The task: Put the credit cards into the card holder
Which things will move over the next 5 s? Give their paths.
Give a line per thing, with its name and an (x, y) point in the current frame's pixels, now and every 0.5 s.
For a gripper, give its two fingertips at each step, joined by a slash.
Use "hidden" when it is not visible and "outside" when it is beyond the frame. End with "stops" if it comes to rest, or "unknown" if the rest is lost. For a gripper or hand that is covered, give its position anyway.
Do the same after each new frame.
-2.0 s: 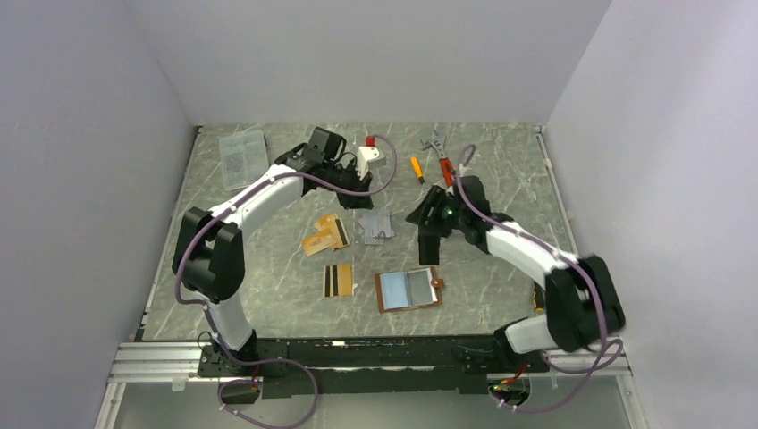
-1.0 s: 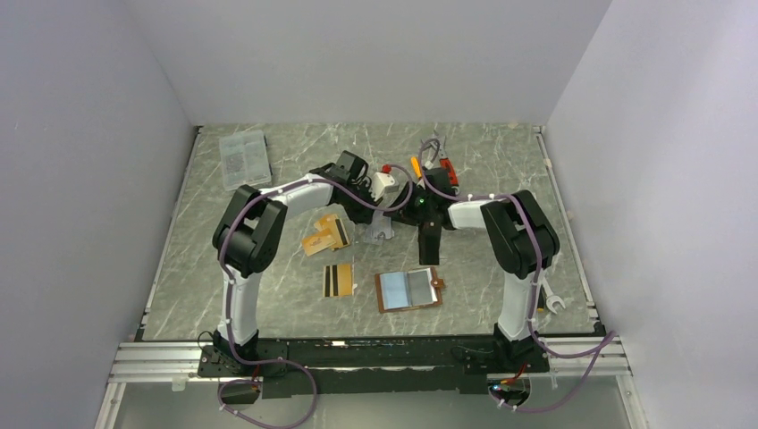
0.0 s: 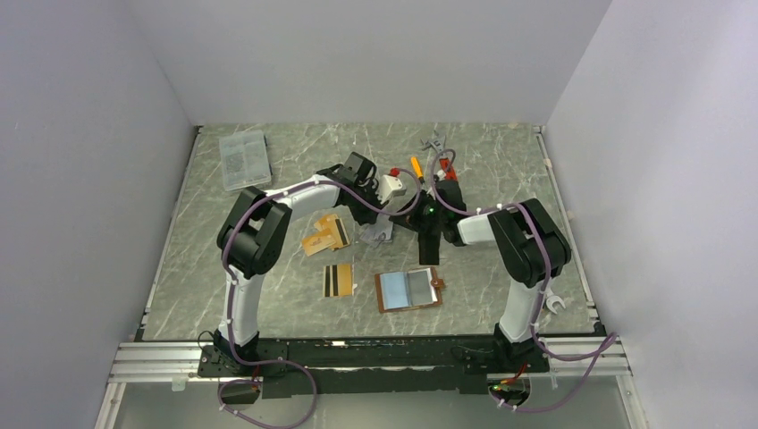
silver credit card: (377, 228) (379, 227) (381, 225) (384, 221) (386, 224) (387, 218) (388, 217) (388, 221) stops
silver credit card: (377, 230) (379, 229) (381, 228) (384, 223) (386, 225) (387, 219) (388, 218) (388, 222) stops
robot's left gripper: (376, 223)/(376, 223) (378, 228)/(378, 228) (362, 201)/(366, 207) (358, 188)/(368, 201) (362, 203)/(370, 212) (353, 207)/(368, 217) (374, 221)/(382, 227) (382, 223)/(384, 224) (381, 227)/(383, 227) (376, 222)/(378, 222) (374, 222)/(376, 223)

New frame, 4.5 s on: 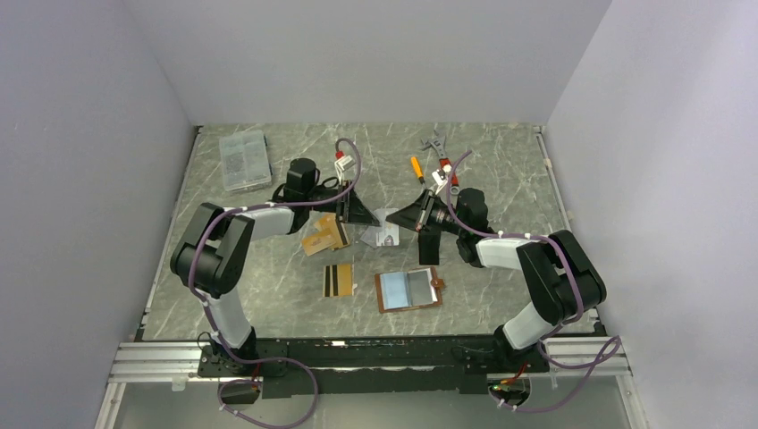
silver credit card: (387, 228) (388, 226) (389, 225) (388, 224) (384, 224) (382, 224) (379, 220) (377, 215) (375, 213) (368, 210) (362, 205)
silver credit card: (388, 228) (389, 227) (390, 226) (390, 225) (387, 225) (385, 226) (383, 221) (380, 216) (379, 214) (383, 217) (382, 231)
robot's left gripper: (377, 222)/(378, 223) (374, 221)/(376, 222) (375, 231)/(378, 233) (380, 234)/(382, 235) (376, 233)/(377, 233) (370, 226)/(370, 226) (368, 220)/(368, 220) (369, 220)/(369, 220) (369, 220)/(369, 220) (368, 223)/(368, 223) (355, 211)/(355, 211)

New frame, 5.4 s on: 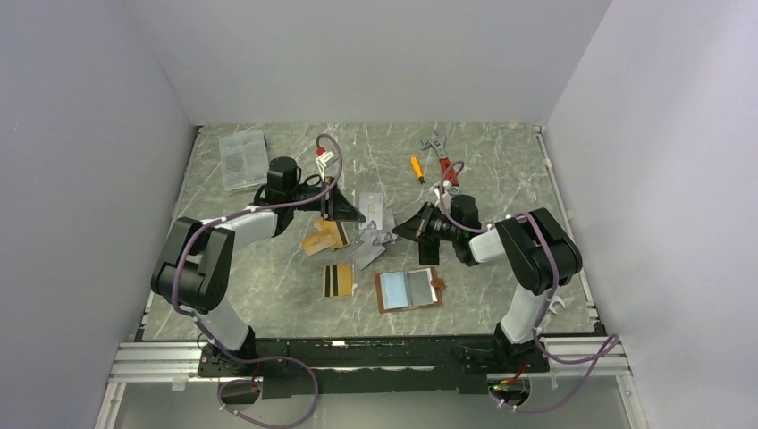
silver credit card: (371, 211) (372, 214) (377, 215) (383, 223) (404, 266) (414, 285) (416, 288) stops
robot's left gripper: (364, 219)/(364, 219) (365, 222)/(365, 222) (370, 223)/(370, 223) (374, 226)/(374, 226) (381, 248)/(383, 254) (386, 282)/(385, 291) (386, 292)/(385, 299) stops
robot's right gripper: (394, 230)/(394, 230) (393, 218)/(404, 224) (393, 214)/(402, 215) (381, 218)/(382, 218) (401, 255)/(401, 255) (416, 280)/(416, 280) stops

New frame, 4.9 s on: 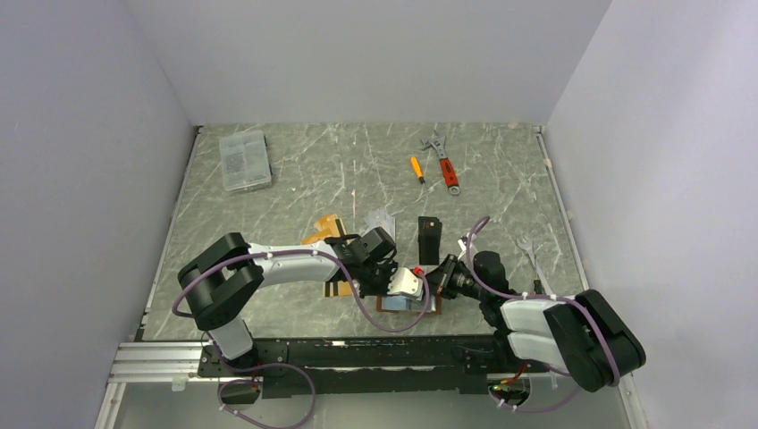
silver credit card: (417, 292) (417, 292) (416, 294) (410, 296) (405, 297) (406, 297) (408, 297) (409, 297) (410, 297) (408, 297) (402, 297)
robot's left gripper: (386, 295)/(386, 297) (386, 295)/(386, 296) (386, 295)/(386, 296) (379, 293)/(378, 299) (370, 293)/(369, 298) (370, 295)/(370, 297) (384, 292)/(384, 292) (389, 299)/(389, 299) stops
robot's right gripper: (414, 282)/(414, 282) (416, 283)/(416, 283) (413, 293)/(413, 293) (410, 295)/(410, 295) (402, 296)/(402, 297) (404, 288)/(414, 292) (405, 289)/(413, 292) (404, 288)/(416, 293) (416, 288)/(426, 294) (412, 295)/(421, 298) (404, 294)/(413, 297)

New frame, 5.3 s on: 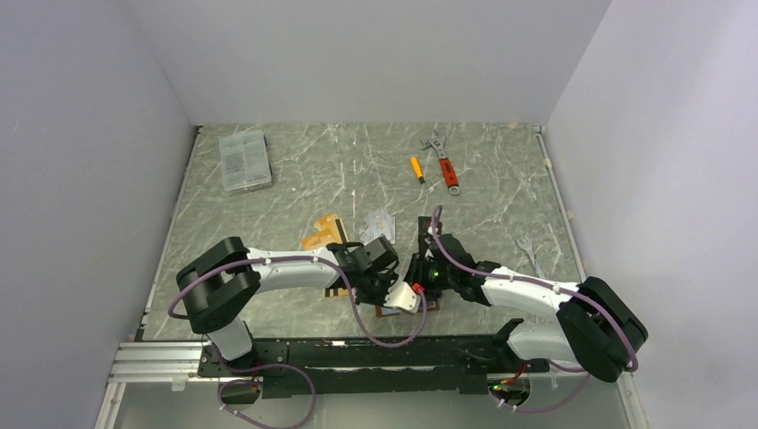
brown card holder: (407, 294) (404, 293) (403, 293) (403, 294) (402, 295) (402, 294) (401, 291) (400, 289) (402, 288) (401, 281) (393, 269)
silver credit card: (397, 296) (392, 295) (391, 295) (389, 295) (388, 295) (388, 295) (388, 294) (388, 293) (389, 292) (390, 283) (381, 273)
robot's left gripper: (381, 302)/(381, 302) (372, 291)/(372, 291) (372, 295)/(372, 295) (373, 294)/(373, 294) (366, 287)/(366, 287) (367, 292)/(367, 292) (370, 297)/(370, 297) (371, 297)/(371, 297) (371, 297)/(371, 297) (364, 271)/(364, 271) (358, 237)/(358, 237)
robot's right gripper: (396, 293)/(405, 295) (405, 288)/(408, 289) (406, 291)/(406, 291) (400, 293)/(402, 293) (409, 281)/(428, 286) (418, 294)/(437, 302) (416, 293)/(428, 298) (417, 285)/(426, 290) (420, 295)/(425, 297) (418, 282)/(418, 283) (413, 274)/(413, 274)

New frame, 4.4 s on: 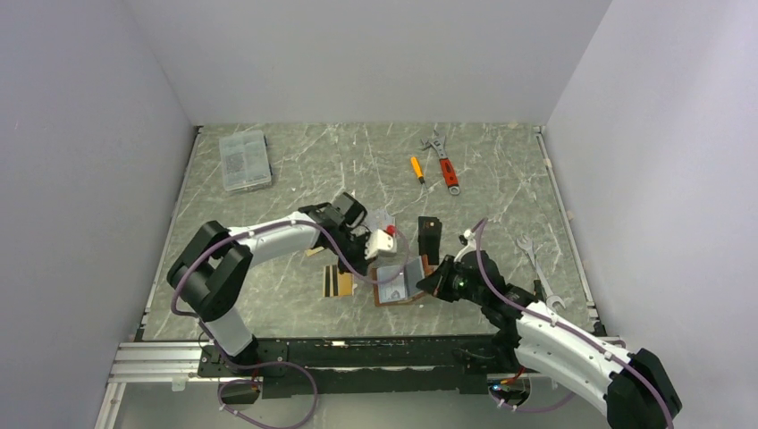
brown card holder: (402, 282) (394, 271) (387, 260) (386, 260) (396, 271) (408, 283) stops
silver credit card: (391, 284) (382, 274) (374, 265) (374, 264) hidden hidden hidden hidden hidden hidden hidden
robot's left gripper: (366, 275)/(366, 275) (357, 237)/(357, 237) (367, 250)/(367, 250) (365, 265)/(365, 265) (381, 279)/(381, 279) (391, 284)/(391, 284) (407, 282)/(407, 282) (396, 285)/(396, 285) (398, 278)/(398, 278) (330, 234)/(332, 266) (301, 204)/(314, 235)
robot's right gripper: (419, 284)/(419, 284) (414, 274)/(414, 274) (409, 263)/(409, 263) (405, 261)/(406, 261) (403, 276)/(403, 276) (402, 292)/(413, 297) (418, 288)/(432, 294) (436, 282)/(445, 287) (437, 276)/(447, 281) (438, 279)/(449, 285) (430, 291)/(435, 294)

